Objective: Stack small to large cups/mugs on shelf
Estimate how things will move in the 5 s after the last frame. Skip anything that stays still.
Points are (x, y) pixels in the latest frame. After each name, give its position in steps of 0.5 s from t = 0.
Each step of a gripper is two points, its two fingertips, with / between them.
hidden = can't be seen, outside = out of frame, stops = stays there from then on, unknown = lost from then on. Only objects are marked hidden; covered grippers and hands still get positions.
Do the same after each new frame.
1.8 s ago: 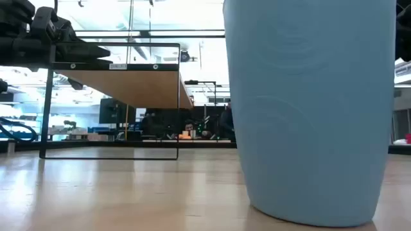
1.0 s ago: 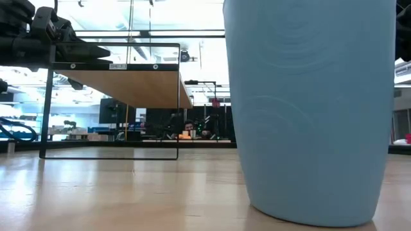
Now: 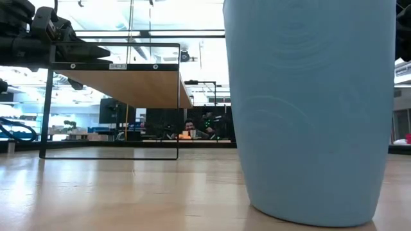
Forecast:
left gripper: (110, 53)/(113, 62) (110, 53)/(113, 62) (110, 53)/(113, 62) (109, 46)/(112, 56) (100, 14)/(107, 25) (81, 0)/(94, 1) outside outside outside outside outside

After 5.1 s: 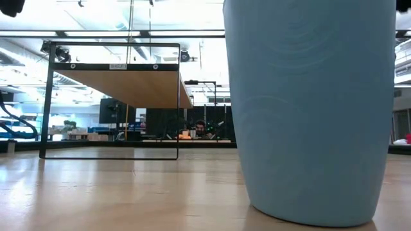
tall dark green cup: hidden hidden hidden hidden hidden hidden hidden hidden (240, 0) (189, 0) (142, 40)

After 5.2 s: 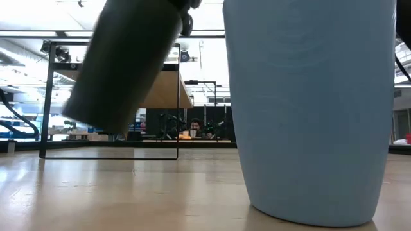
tall dark green cup: (124, 60) (136, 75) (143, 80) (140, 92) (136, 97) (133, 98) (133, 100) stops
right gripper: (153, 30)/(157, 32) (161, 42)/(165, 45) (165, 47)/(169, 49) (161, 56)/(165, 58) (156, 57)/(159, 60) (154, 52)/(158, 54) (156, 40)/(162, 42) (158, 28)/(165, 30) outside outside outside

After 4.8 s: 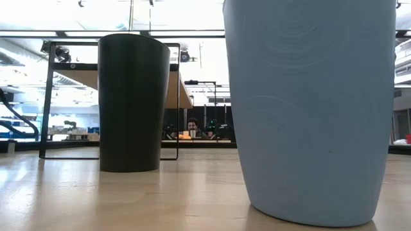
light blue cup: (311, 98) (311, 98) (311, 98) (311, 98) (311, 98) (317, 97) (242, 19) hidden (87, 6) (82, 66) (75, 69)
right gripper: outside outside outside outside outside outside outside outside (137, 8)/(143, 12) (130, 47)/(136, 51) (125, 48)/(130, 52)

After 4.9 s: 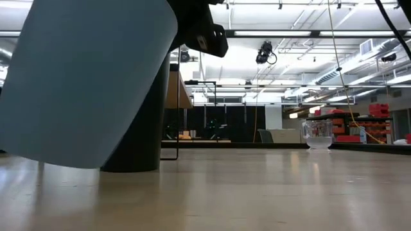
light blue cup: (80, 70) (57, 64) (65, 80) (73, 92) (82, 97) (89, 100) stops
right gripper: (128, 49)/(134, 53) (110, 44)/(116, 47) (109, 45)/(116, 50) (107, 40)/(120, 50) (128, 32)/(145, 48) outside (272, 28)/(279, 30) (291, 57)/(298, 58) (303, 85)/(309, 86) (302, 100)/(308, 101) (301, 115)/(307, 116)

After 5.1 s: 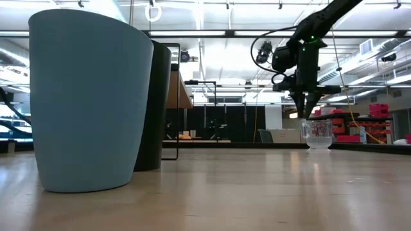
clear plastic mug: (319, 135) (338, 136) (342, 138) (342, 139) (342, 139) (342, 139) (342, 139) (344, 139) (350, 139) (354, 139) (354, 139)
right gripper: (301, 118)/(306, 119) (303, 124)/(309, 125) (314, 123)/(320, 123) (323, 117)/(329, 117) (323, 118)/(328, 117) (321, 122)/(326, 121) (319, 124)/(326, 122) (324, 126)/(331, 125) (332, 127)/(340, 124) (337, 126)/(345, 123) (338, 126)/(346, 123)

